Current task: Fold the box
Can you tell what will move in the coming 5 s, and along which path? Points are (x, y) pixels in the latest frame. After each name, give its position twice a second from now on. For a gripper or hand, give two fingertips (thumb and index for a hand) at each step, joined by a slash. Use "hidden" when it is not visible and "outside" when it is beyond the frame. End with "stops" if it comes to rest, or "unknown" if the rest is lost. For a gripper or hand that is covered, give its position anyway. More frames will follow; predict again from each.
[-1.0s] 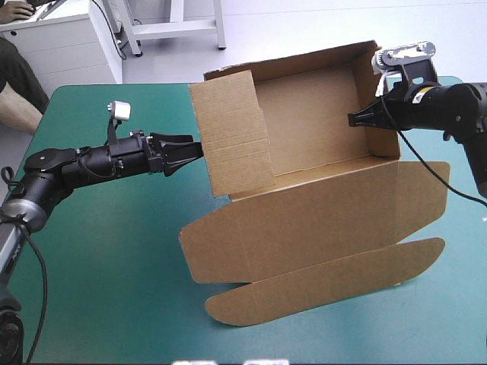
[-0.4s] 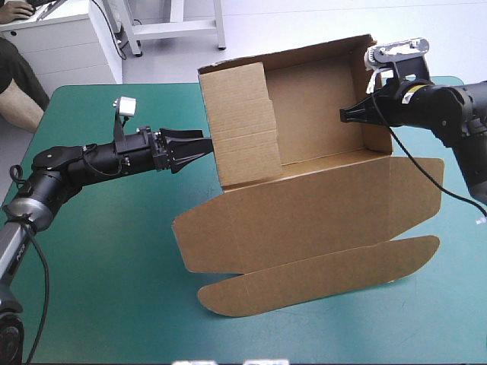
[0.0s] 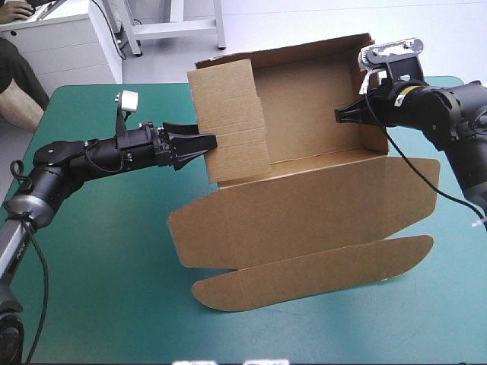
brown cardboard box: (294, 176) (300, 169) (299, 166) (301, 165) (293, 218) (268, 242) (269, 250) (270, 257) stops
left gripper: (217, 141)/(204, 129) (242, 130)/(224, 119) (237, 131)/(239, 118) (239, 123)/(227, 110) (239, 148)/(218, 144) (224, 159)/(204, 157) (223, 165)/(216, 155) (215, 180)/(218, 164) (186, 229)/(181, 210) (157, 279)/(144, 257) (133, 319)/(114, 295)
right gripper: (336, 116)/(357, 115) (336, 110)/(358, 110) (335, 107)/(357, 107) (339, 107)/(361, 107) (321, 132)/(344, 134) (297, 153)/(321, 158) (298, 173)/(328, 174) (300, 187)/(334, 185) (306, 181)/(329, 177) (312, 174)/(325, 169) (317, 171)/(322, 165)

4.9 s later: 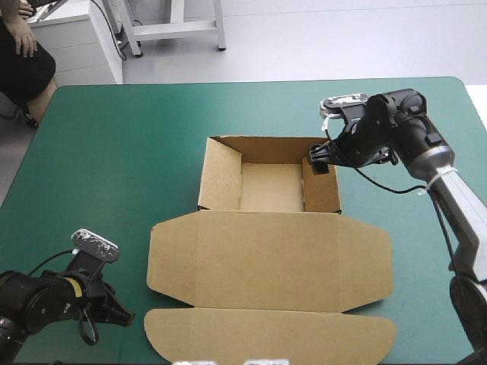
brown cardboard box: (270, 257) (269, 258) (269, 259) (296, 237) (355, 190) (423, 181) (441, 199) stops
left gripper: (133, 319)/(114, 294) (132, 323)/(114, 297) (130, 327)/(113, 300) (131, 324)/(114, 297) (132, 322)/(114, 296) (132, 322)/(114, 296) (135, 323)/(118, 297) (135, 323)/(118, 297) (136, 317)/(120, 290) (136, 315)/(122, 282) (129, 336)/(117, 295)
right gripper: (317, 170)/(321, 163) (318, 175)/(324, 172) (318, 178)/(326, 179) (317, 142)/(328, 144) (370, 99)/(394, 100) (461, 94)/(485, 100) outside outside (427, 89)/(439, 103) (377, 199)/(394, 200) (376, 277)/(395, 260)
hand on the right: (37, 49)/(32, 56) outside outside outside outside outside (29, 39)/(25, 47) (48, 28)/(44, 37) (92, 4)/(84, 14) (90, 59)/(100, 67) (92, 36)/(101, 42)

